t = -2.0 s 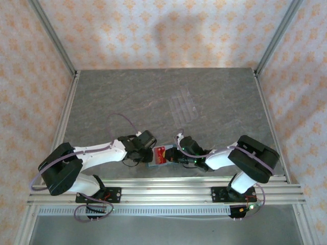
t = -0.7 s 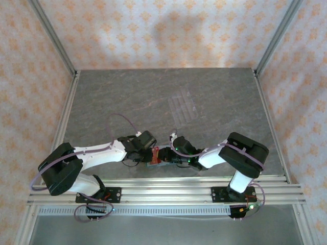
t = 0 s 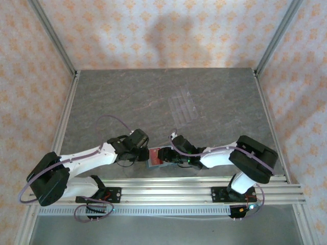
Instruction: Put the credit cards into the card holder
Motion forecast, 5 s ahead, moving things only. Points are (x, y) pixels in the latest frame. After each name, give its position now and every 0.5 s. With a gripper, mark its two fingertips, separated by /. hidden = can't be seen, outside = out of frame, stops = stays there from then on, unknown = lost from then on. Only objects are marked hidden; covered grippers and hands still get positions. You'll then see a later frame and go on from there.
teal card holder: (161, 156) (162, 156) (162, 156) (162, 156) (162, 156) (162, 156) (162, 156) (163, 156) (166, 155) stops
red credit card: (156, 157) (157, 156) (156, 157) (155, 157) (155, 157) (155, 157) (155, 157) (156, 156) (162, 155) (166, 154) (167, 156)
robot's left gripper: (144, 155)/(147, 155) (145, 158)/(147, 158) (145, 158)/(147, 158) (145, 158)/(147, 158) (146, 158)/(147, 158) (145, 158)/(147, 158) (145, 158)/(147, 158) (146, 159)/(148, 159) (151, 158)/(153, 158) (160, 156)/(162, 156) (147, 159)/(149, 159)
robot's right gripper: (158, 154)/(162, 155) (160, 155)/(163, 156) (160, 156)/(161, 156) (157, 155)/(162, 156) (166, 149)/(177, 148) (168, 154)/(181, 151) (175, 151)/(182, 150) (178, 149)/(178, 149) (181, 146)/(181, 146) (173, 145)/(173, 145) (161, 148)/(161, 148)

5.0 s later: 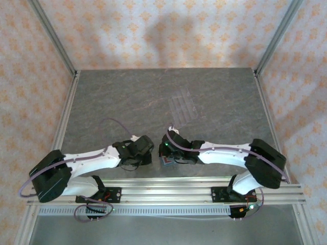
teal card holder: (168, 155) (171, 154) (172, 153) (172, 153) (172, 153) (173, 153) (172, 152) (171, 152) hidden hidden (178, 150)
robot's left gripper: (146, 159)/(149, 159) (132, 158)/(137, 157) (136, 153)/(141, 152) (157, 148)/(162, 148) (160, 151)/(164, 151) (160, 153)/(163, 152) (160, 153)/(163, 152) (155, 152)/(161, 152) (127, 152)/(139, 149) (120, 153)/(134, 150) (148, 145)/(160, 146)
robot's right gripper: (161, 148)/(161, 148) (148, 153)/(157, 153) (171, 143)/(173, 143) (171, 154)/(174, 154) (170, 153)/(175, 154) (175, 147)/(184, 148) (171, 151)/(179, 153) (178, 147)/(179, 147) (195, 142)/(196, 141) (171, 149)/(180, 146) (190, 141)/(198, 141)

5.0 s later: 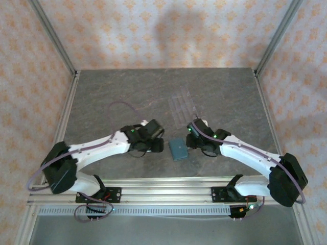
robot's left gripper: (148, 146)/(159, 146) (162, 148)/(173, 150) (165, 150)/(175, 151) (165, 150)/(175, 151) (163, 147)/(172, 148) (165, 148)/(171, 148) stops
robot's right gripper: (190, 141)/(198, 141) (190, 145)/(194, 146) (190, 144)/(194, 145) (192, 144)/(192, 144) (190, 145)/(190, 145) (186, 145)/(186, 145) (182, 146)/(182, 146) (180, 147)/(180, 147) (179, 148)/(179, 148) (179, 147)/(179, 147) (179, 144)/(179, 144)

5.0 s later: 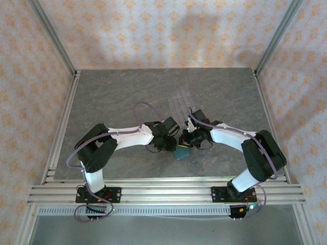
robot's right gripper: (179, 144)/(179, 144) (179, 145)/(179, 145) (186, 143)/(186, 143) (192, 143)/(195, 144) (185, 140)/(194, 141) (182, 144)/(191, 144) (185, 144)/(189, 144) stops

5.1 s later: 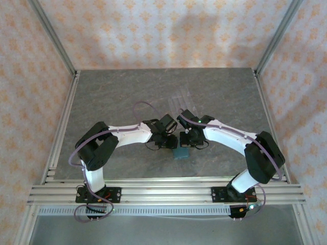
robot's left gripper: (170, 145)/(175, 146) (170, 146)/(176, 146) (170, 146)/(176, 146) (170, 146)/(176, 146) (170, 146)/(175, 146) (166, 143)/(172, 143) (144, 128)/(158, 127) (113, 119)/(134, 116) (85, 124)/(105, 115) (104, 116)/(122, 110) (92, 105)/(116, 96)
robot's right gripper: (187, 144)/(187, 144) (183, 145)/(183, 145) (183, 146)/(183, 146) (182, 146)/(182, 146) (182, 146)/(182, 146) (181, 145)/(182, 145) (173, 138)/(183, 138) (176, 117)/(194, 119) (211, 110)/(230, 116) (216, 114)/(234, 119) (215, 114)/(234, 119)

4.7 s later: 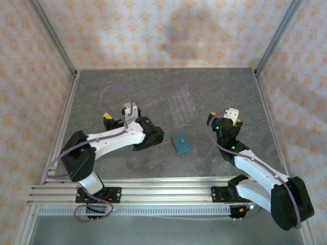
robot's left gripper: (107, 113)/(127, 107) (86, 111)/(111, 104) (88, 116)/(109, 112) (90, 122)/(109, 118) (93, 117)/(111, 113) stops
robot's right gripper: (215, 114)/(234, 119) (215, 114)/(234, 119) (219, 113)/(239, 119) (233, 116)/(251, 125) (225, 116)/(242, 122) (226, 110)/(243, 116) (223, 112)/(240, 117) stops

